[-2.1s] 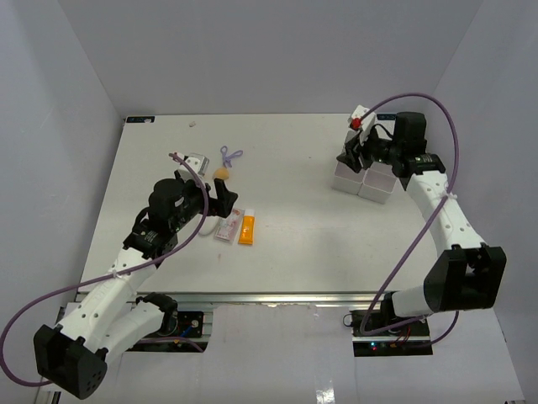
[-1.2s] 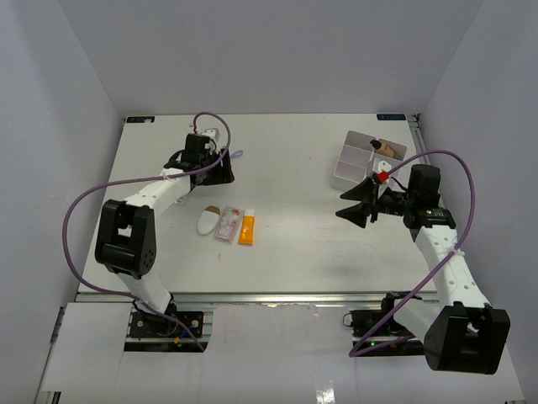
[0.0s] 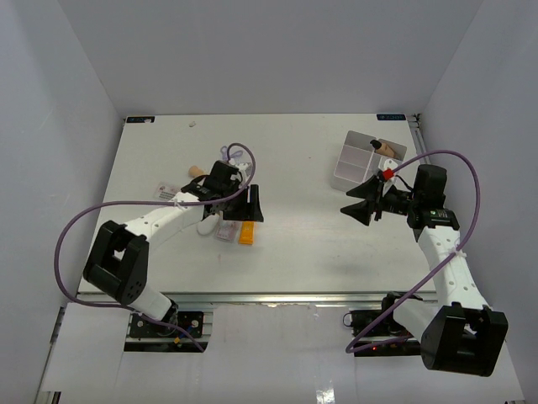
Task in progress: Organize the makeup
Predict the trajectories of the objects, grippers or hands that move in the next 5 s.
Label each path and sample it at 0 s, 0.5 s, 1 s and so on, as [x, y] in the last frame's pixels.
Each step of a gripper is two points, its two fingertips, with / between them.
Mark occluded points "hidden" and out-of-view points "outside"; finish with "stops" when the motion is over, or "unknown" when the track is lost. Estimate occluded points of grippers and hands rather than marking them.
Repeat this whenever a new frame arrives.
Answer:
orange tube with white cap: [247, 227] [247, 227] [247, 227] [253, 229] [275, 219] [301, 209] [307, 208] [307, 209] [313, 200] [334, 164] [351, 153]
robot's left gripper: [246, 219]/[263, 219] [241, 227]/[260, 229] [242, 225]/[258, 228] [248, 227]/[258, 229] [273, 221]/[280, 222] [301, 208]/[307, 209] [307, 206]/[313, 206] [308, 208]/[314, 209] [302, 206]/[321, 208] [268, 189]/[290, 197] [232, 209]/[257, 219]
robot's right gripper: [340, 208]/[346, 193] [341, 208]/[347, 193] [342, 207]/[348, 192] [343, 207]/[349, 192] [340, 208]/[346, 196] [314, 192]/[325, 190] [308, 193]/[318, 195] [309, 196]/[312, 196] [308, 194]/[311, 194] [330, 156]/[333, 153] [345, 141]/[349, 138]

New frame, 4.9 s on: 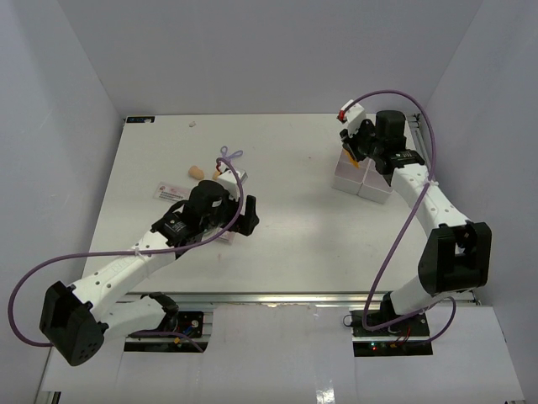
orange tube with white cap: [350, 153] [354, 154] [359, 157] stops
white oval bottle with brown cap: [208, 220] [208, 220] [208, 220] [208, 220] [208, 220] [208, 220] [208, 220] [205, 221] [202, 222] [202, 222] [247, 207]
robot's left gripper: [234, 209]/[258, 219] [231, 207]/[256, 217] [231, 207]/[256, 216] [228, 208]/[252, 216] [207, 215]/[232, 216] [195, 212]/[220, 211] [194, 214]/[219, 214] [191, 218]/[215, 217] [191, 225]/[215, 223] [193, 224]/[214, 222] [230, 199]/[248, 199]
robot's right gripper: [344, 145]/[347, 141] [346, 138]/[349, 135] [343, 145]/[350, 136] [330, 154]/[338, 141] [326, 216]/[328, 203] [327, 214]/[329, 201] [329, 213]/[331, 200] [330, 213]/[332, 200] [330, 213]/[332, 201] [331, 214]/[332, 201] [328, 209]/[331, 199]

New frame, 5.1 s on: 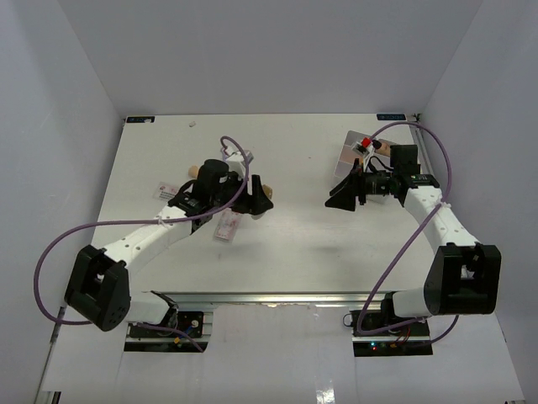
white oval bottle with brown cap: [261, 202] hidden hidden hidden hidden hidden [353, 156] stops
robot's left gripper: [255, 201]/[272, 204] [294, 210]/[310, 219] [301, 204]/[316, 214] [303, 199]/[319, 210] [286, 193]/[307, 207] [237, 207]/[261, 221] [233, 203]/[258, 217] [233, 203]/[257, 217] [232, 203]/[256, 216] [224, 206]/[248, 214] [216, 224]/[241, 229]
robot's right gripper: [324, 203]/[329, 193] [310, 195]/[317, 195] [305, 199]/[312, 199] [305, 200]/[309, 200] [323, 175]/[328, 173] [341, 144]/[347, 140] [347, 142]/[352, 137] [347, 150]/[352, 145] [347, 149]/[358, 138] [326, 200]/[330, 188] [328, 215]/[331, 200]

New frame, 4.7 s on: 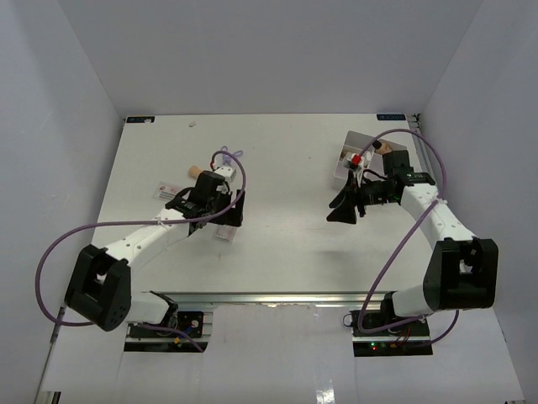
pink patterned makeup packet: [229, 224] [229, 224] [232, 223] [263, 217] [305, 211] [313, 209] [316, 207] [333, 193] [357, 174] [377, 159] [381, 160]
robot's left gripper: [217, 213]/[242, 218] [215, 227]/[239, 231] [219, 226]/[237, 230] [264, 213]/[280, 217] [298, 213]/[313, 219] [302, 209]/[318, 215] [304, 206]/[320, 212] [292, 198]/[314, 208] [237, 204]/[262, 215] [229, 206]/[254, 217] [228, 207]/[253, 217]
robot's right gripper: [326, 217]/[329, 205] [328, 216]/[331, 201] [329, 217]/[332, 202] [325, 210]/[330, 201] [318, 190]/[326, 191] [312, 193]/[320, 194] [313, 193]/[315, 194] [329, 184]/[331, 184] [371, 165]/[374, 162] [381, 156]/[383, 153] [379, 154]/[381, 151]

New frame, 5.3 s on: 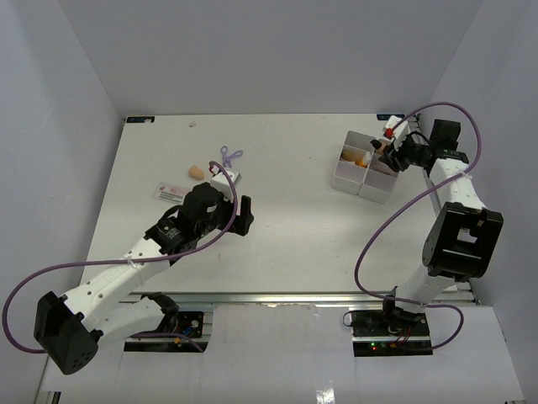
clear false eyelash box: [172, 193] [172, 193] hidden [172, 193] [173, 192] [174, 191] [173, 193] [173, 194] [183, 195] [255, 192] [290, 209]
robot's left gripper: [227, 207]/[252, 216] [222, 205]/[247, 211] [186, 202]/[207, 186] [163, 206]/[175, 186] [160, 205]/[173, 186] [161, 203]/[174, 184] [163, 203]/[176, 184] [164, 204]/[177, 187] [174, 201]/[185, 186] [250, 190]/[264, 189] [287, 202]/[301, 214]
robot's right gripper: [379, 158]/[384, 150] [375, 158]/[384, 146] [334, 207]/[338, 195] [336, 205]/[341, 192] [337, 205]/[342, 192] [337, 206]/[342, 193] [337, 206]/[342, 193] [338, 206]/[342, 193] [339, 205]/[343, 192] [334, 206]/[338, 197] [316, 196]/[322, 193]

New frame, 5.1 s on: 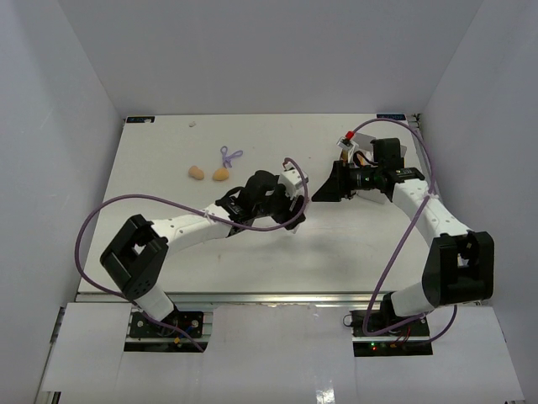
clear false eyelash box: [298, 215] hidden hidden [343, 189] [373, 167] [391, 152] [389, 153] [387, 162] [385, 163] [383, 165] hidden
robot's left gripper: [291, 203]/[305, 217] [300, 197]/[314, 213] [305, 196]/[319, 211] [297, 189]/[316, 209] [242, 187]/[263, 202] [236, 192]/[258, 208] [235, 192]/[257, 207] [235, 192]/[257, 207] [236, 193]/[258, 208] [235, 193]/[257, 207] [226, 182]/[248, 184]
robot's right gripper: [312, 198]/[318, 195] [311, 195]/[320, 193] [312, 196]/[314, 196] [335, 188]/[337, 186] [377, 167]/[380, 164] [393, 155]/[396, 152] [395, 151]/[397, 149] [391, 162]/[393, 159] [390, 165]/[393, 159] [388, 163]/[397, 149] [338, 202]/[343, 187]

